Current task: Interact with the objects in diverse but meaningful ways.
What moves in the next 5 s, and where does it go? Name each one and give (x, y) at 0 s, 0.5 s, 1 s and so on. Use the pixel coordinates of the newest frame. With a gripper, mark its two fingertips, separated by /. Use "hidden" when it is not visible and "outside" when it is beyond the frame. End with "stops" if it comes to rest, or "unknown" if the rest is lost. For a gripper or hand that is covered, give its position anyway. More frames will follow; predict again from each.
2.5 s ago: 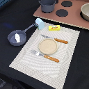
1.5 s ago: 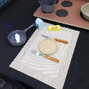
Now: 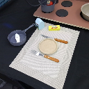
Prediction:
red toy tomato: (50, 4) (50, 5) (48, 6) (47, 6) (47, 6) (47, 6) hidden hidden hidden hidden hidden
gripper: (49, 1)/outside outside outside outside (55, 1)/outside (55, 7)/(57, 0) (52, 13)/(52, 6) (49, 16)/(47, 9) (45, 18)/(40, 11) (45, 18)/(39, 12) (46, 20)/(40, 13)

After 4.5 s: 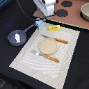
light blue milk carton: (40, 24) (40, 24) (40, 24) (40, 24) (41, 24) (45, 22) (45, 20) (40, 26) (36, 33) (34, 37) (34, 39)
gripper: (45, 18)/(39, 12) (46, 20)/(40, 13) (45, 22)/(40, 16) (45, 23)/(41, 17) (44, 22)/(41, 18) (49, 18)/(46, 14) (50, 14)/(47, 10) (44, 21)/(42, 16) (37, 31)/(36, 25) (37, 35)/(36, 29) (37, 38)/(36, 32)

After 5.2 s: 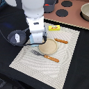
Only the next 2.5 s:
gripper: (37, 39)/(36, 33) (39, 38)/(38, 29) (42, 27)/(39, 18) (44, 21)/(41, 12) (43, 23)/(41, 14) (42, 23)/(41, 14)

